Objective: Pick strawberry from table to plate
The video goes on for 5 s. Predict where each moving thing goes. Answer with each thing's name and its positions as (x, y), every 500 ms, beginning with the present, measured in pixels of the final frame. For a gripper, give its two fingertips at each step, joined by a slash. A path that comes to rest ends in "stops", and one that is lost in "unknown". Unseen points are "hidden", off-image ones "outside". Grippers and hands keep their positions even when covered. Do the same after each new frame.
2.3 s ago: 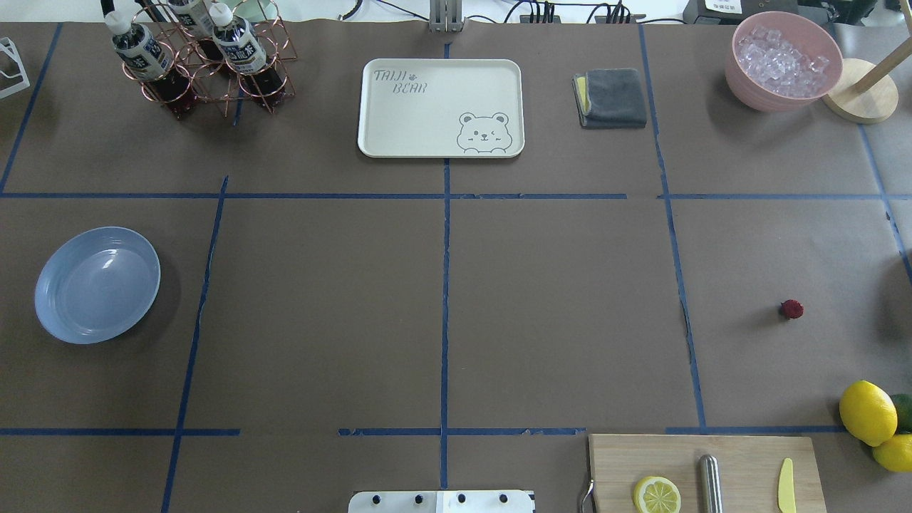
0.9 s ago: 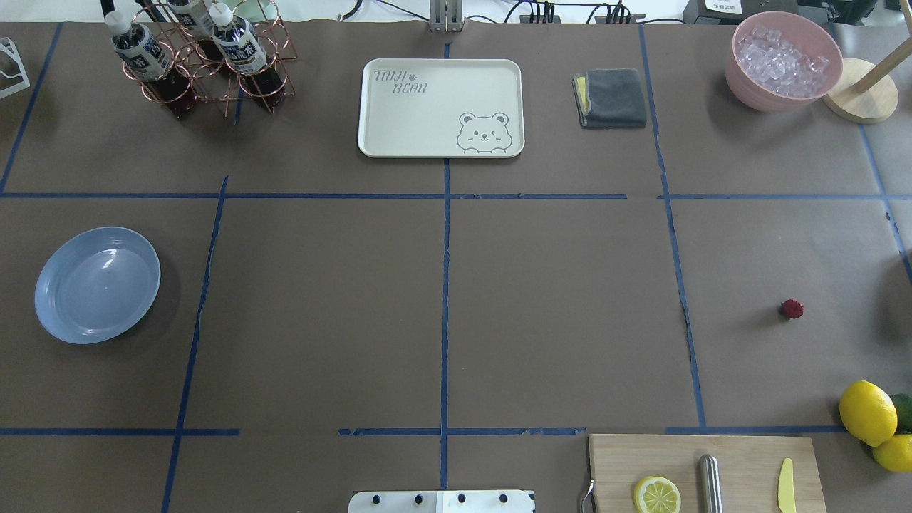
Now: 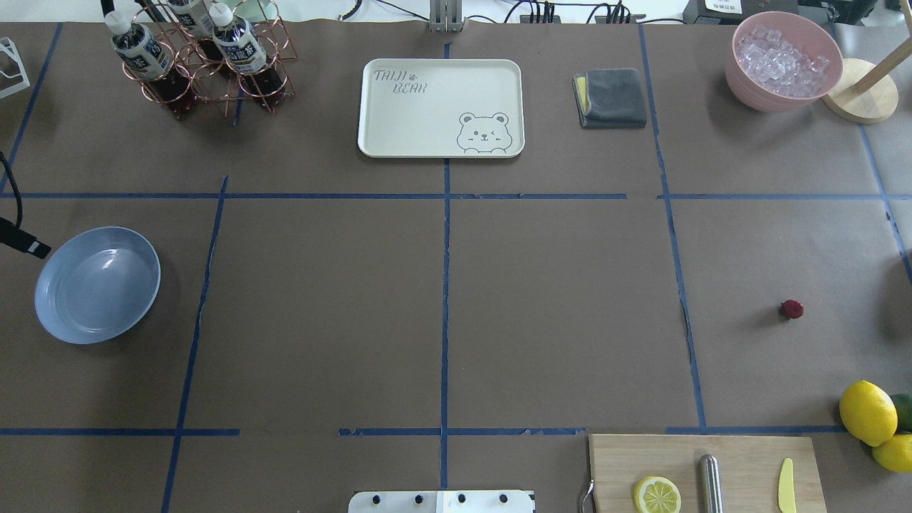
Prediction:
blue plate: (97, 285) (97, 285) (97, 285) (119, 279) (166, 255) (291, 237) (433, 277) (456, 292) (457, 295) (451, 296) (446, 297)
robot's left gripper: (12, 237)/(45, 254) (37, 247)/(68, 266) (50, 255)/(76, 271) (67, 265)/(71, 267) (118, 240)/(120, 240) (235, 234)/(238, 233) (381, 287)/(384, 286) (405, 301)/(408, 300) (402, 303)/(404, 302) (396, 304)/(399, 303) (389, 306)/(395, 304)

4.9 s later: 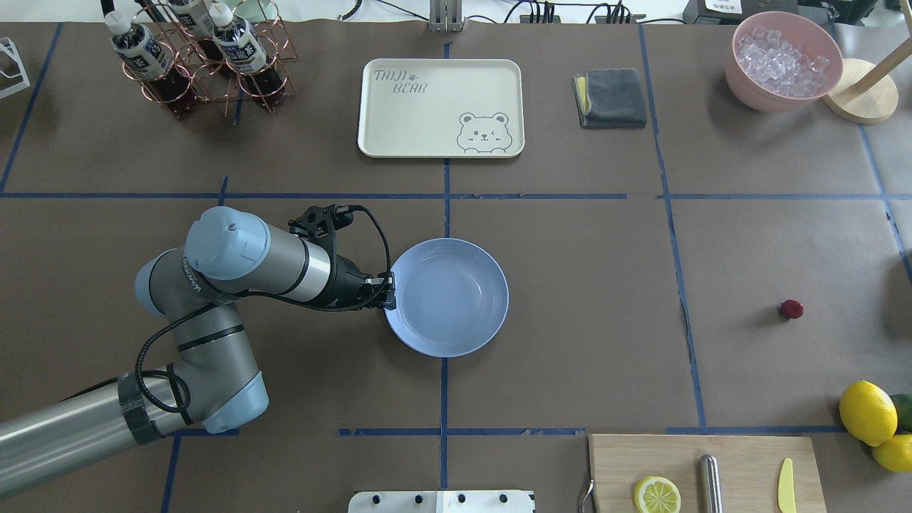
red strawberry: (791, 309) (791, 309) (791, 309) (791, 309) (791, 309) (791, 309) (791, 309) (779, 303) (700, 276) (583, 263) (485, 269)
robot's left gripper: (392, 305)/(395, 304) (373, 308)/(405, 300) (369, 294)/(404, 285) (363, 279)/(398, 268) (360, 272)/(395, 261) (360, 272)/(394, 261) (358, 273)/(393, 262) (359, 273)/(393, 261) (337, 259)/(371, 248) (236, 231)/(270, 230) (160, 216)/(194, 224)
robot's right gripper: outside outside (862, 220)/outside (792, 267)/(845, 270) (769, 291)/(820, 292) (767, 302)/(814, 303) (770, 306)/(804, 307) (769, 303)/(787, 303) (703, 269)/(720, 273) (563, 258)/(581, 265) (469, 260)/(487, 269)

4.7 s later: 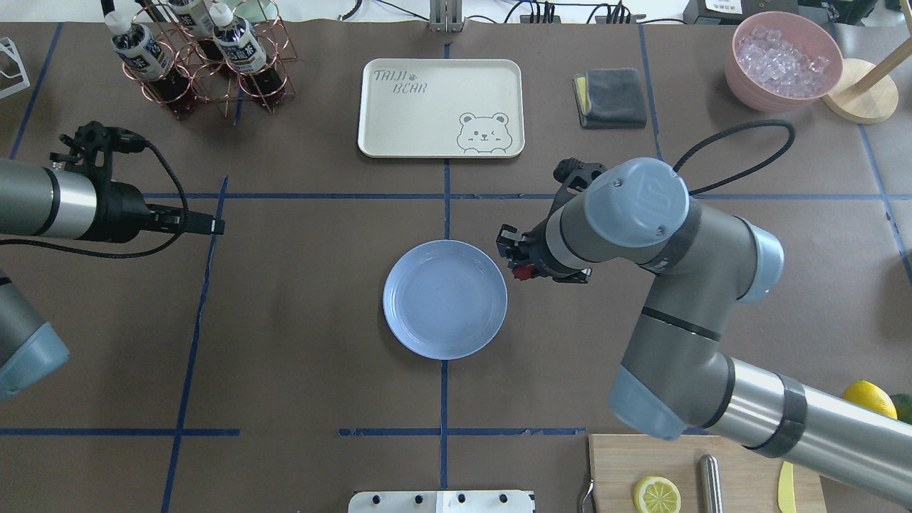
red strawberry: (523, 269) (459, 269) hidden hidden hidden hidden hidden (445, 296) stops
robot's left gripper: (190, 223)/(223, 227) (153, 215)/(188, 223) (152, 214)/(186, 223) (152, 214)/(187, 222) (152, 214)/(187, 222) (152, 214)/(187, 222) (152, 214)/(186, 222) (104, 196)/(139, 209) outside/(13, 173) outside outside
robot's right gripper: (511, 262)/(529, 271) (451, 265)/(468, 273) (437, 283)/(453, 291) (436, 291)/(453, 299) (437, 291)/(454, 299) (437, 291)/(456, 300) (423, 281)/(471, 303) (475, 255)/(527, 279) (634, 220)/(694, 236) (843, 193)/(906, 197) outside

